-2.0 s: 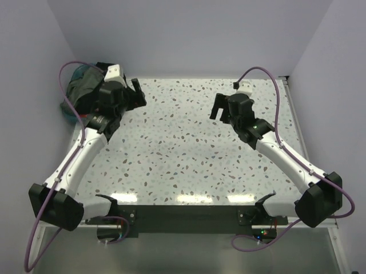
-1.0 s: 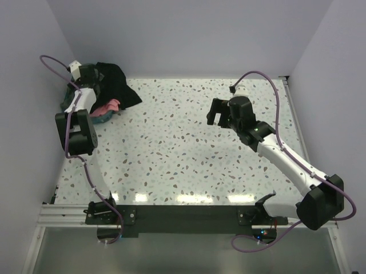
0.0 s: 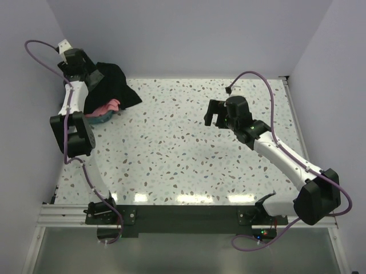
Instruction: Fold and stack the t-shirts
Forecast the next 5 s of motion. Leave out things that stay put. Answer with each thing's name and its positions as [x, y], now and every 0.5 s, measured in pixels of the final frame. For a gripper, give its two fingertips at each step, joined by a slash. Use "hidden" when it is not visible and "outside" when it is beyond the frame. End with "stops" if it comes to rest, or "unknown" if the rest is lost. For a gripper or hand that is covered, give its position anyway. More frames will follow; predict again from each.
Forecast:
black t-shirt: [110, 88] [110, 88] [102, 82] [91, 68] [96, 76] [107, 90] [107, 90] [107, 90] [107, 86] [89, 70] [88, 46]
gray-green t-shirt: [82, 83] [80, 89] [76, 73] [69, 50] [73, 56] [86, 82] [87, 87] [87, 87] hidden [79, 92] [81, 92]
robot's left gripper: [76, 74]/[89, 65] [86, 89]/[95, 83] [89, 81]/[89, 81] [70, 37]/[70, 37] [69, 30]/[69, 30] [79, 61]/[88, 55] [101, 90]/[111, 83] [96, 97]/[109, 89] [102, 86]/[103, 86] [69, 31]/[69, 30] [69, 6]/[69, 6]
robot's right gripper: [205, 117]/[224, 118] [205, 117]/[224, 118] [204, 117]/[223, 118] [201, 118]/[220, 118] [199, 120]/[217, 120] [197, 122]/[215, 122] [196, 124]/[214, 124] [196, 125]/[214, 124] [195, 125]/[213, 125] [194, 119]/[211, 119] [193, 119]/[211, 119]

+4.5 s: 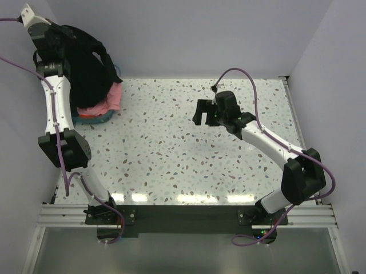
black t-shirt: [88, 68] [88, 44] [156, 69] [177, 128] [179, 133] [179, 133] [179, 133] [180, 131] [180, 125] [181, 112] [193, 126]
robot's left gripper: [68, 29]/[68, 29] [71, 5]/[71, 5] [147, 36]/[147, 36] [148, 108]/[156, 103] [168, 140]/[172, 140] [162, 155]/[172, 154] [165, 157]/[172, 157] [167, 152]/[167, 152] [125, 105]/[125, 105] [89, 89]/[89, 89] [78, 78]/[78, 78]
robot's right gripper: [194, 119]/[211, 119] [193, 119]/[211, 118] [205, 105]/[225, 106] [207, 121]/[225, 122] [196, 141]/[212, 139] [198, 143]/[211, 143] [204, 142]/[205, 142] [210, 132]/[211, 132] [242, 86]/[242, 86] [289, 73]/[289, 73] [326, 70]/[326, 70]

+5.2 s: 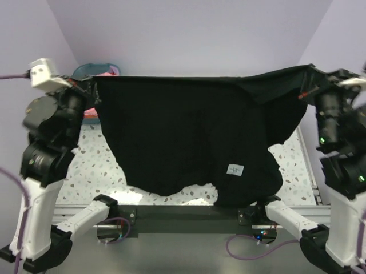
black t-shirt: [197, 131] [193, 143] [192, 134] stops
robot's left gripper: [95, 77]/[95, 77] [136, 88]/[137, 88] [122, 76]/[134, 70] [118, 140]/[129, 130] [116, 171]/[124, 161] [122, 166]/[124, 163] stops
robot's right gripper: [308, 64]/[308, 64] [242, 82]/[242, 82] [234, 70]/[251, 75] [241, 129]/[257, 135] [229, 166]/[241, 171] [231, 172]/[244, 176] [231, 183]/[244, 186] [229, 195]/[241, 198] [228, 187]/[238, 191] [225, 189]/[236, 191] [235, 189]/[235, 189]

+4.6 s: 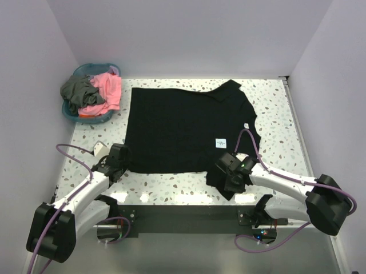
black t-shirt: [192, 134] [192, 134] [192, 134] [192, 134] [192, 134] [192, 134] [192, 134] [192, 134] [192, 132] [192, 126] [192, 121]
robot's left gripper: [124, 163]/[124, 163] [122, 163]/[123, 163] [121, 162]/[122, 161] [122, 162]/[122, 161] [122, 162]/[122, 161] [122, 161]/[122, 161] [122, 161]/[123, 161] [122, 160]/[122, 160] [122, 158]/[122, 157] [123, 147]/[123, 146] [122, 134]/[123, 134]
robot's right gripper: [228, 190]/[233, 191] [236, 182]/[236, 182] [231, 185]/[240, 186] [224, 191]/[238, 193] [227, 192]/[227, 192] [224, 189]/[240, 191] [223, 190]/[238, 193] [230, 191]/[230, 191] [237, 172]/[237, 172] [236, 143]/[236, 143] [233, 124]/[233, 124]

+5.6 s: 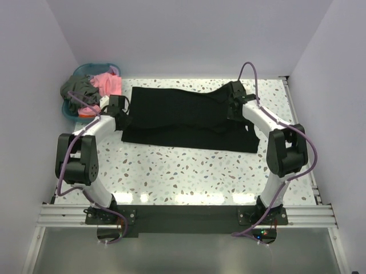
robot's left gripper: [126, 124]/[127, 123] [122, 130]/[128, 124] [128, 144]/[130, 143] stops
robot's right gripper: [236, 118]/[236, 118] [229, 115]/[241, 117] [222, 129]/[228, 130] [216, 139]/[219, 139] [214, 131]/[217, 131] [210, 114]/[216, 114] [223, 117]/[232, 118] [225, 129]/[227, 129] [221, 118]/[225, 118] [228, 111]/[237, 113] [228, 116]/[239, 119]

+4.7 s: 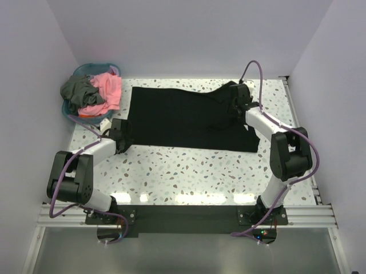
robot's right gripper: [232, 110]/[241, 112] [226, 116]/[237, 120] [229, 109]/[236, 114] [226, 107]/[231, 113] [229, 115]/[230, 116] [234, 115]/[236, 118] [231, 113]/[240, 122] [224, 118]/[235, 124] [230, 118]/[243, 123] [227, 120]/[237, 123] [227, 122]/[232, 124]

